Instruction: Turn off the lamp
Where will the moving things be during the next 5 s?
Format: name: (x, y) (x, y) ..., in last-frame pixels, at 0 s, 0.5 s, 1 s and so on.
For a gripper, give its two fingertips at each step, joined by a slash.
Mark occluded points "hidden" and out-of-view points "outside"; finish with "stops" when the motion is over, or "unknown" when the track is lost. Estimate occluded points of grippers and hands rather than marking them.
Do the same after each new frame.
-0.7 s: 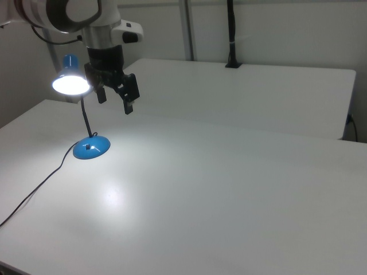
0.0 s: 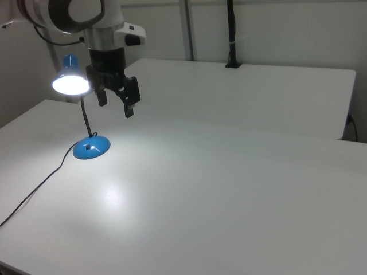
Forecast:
gripper: (129, 116)/(105, 106) (128, 117)/(105, 106) (124, 117)/(100, 107) (119, 120)/(107, 115) (108, 120)/(107, 120) (94, 124)/(93, 124) (81, 127)/(81, 127) (88, 135)/(88, 135) (93, 144)/(93, 144) (92, 149)/(92, 149) (89, 148)/(89, 148)

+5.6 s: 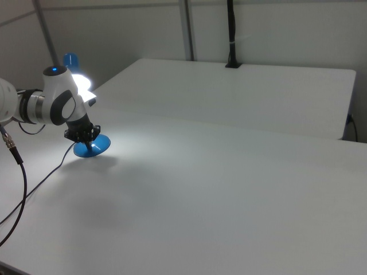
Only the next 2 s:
gripper: (90, 147)/(90, 147) (89, 149)/(89, 149) (83, 142)/(83, 142) (98, 126)/(97, 126) (133, 128)/(114, 125)

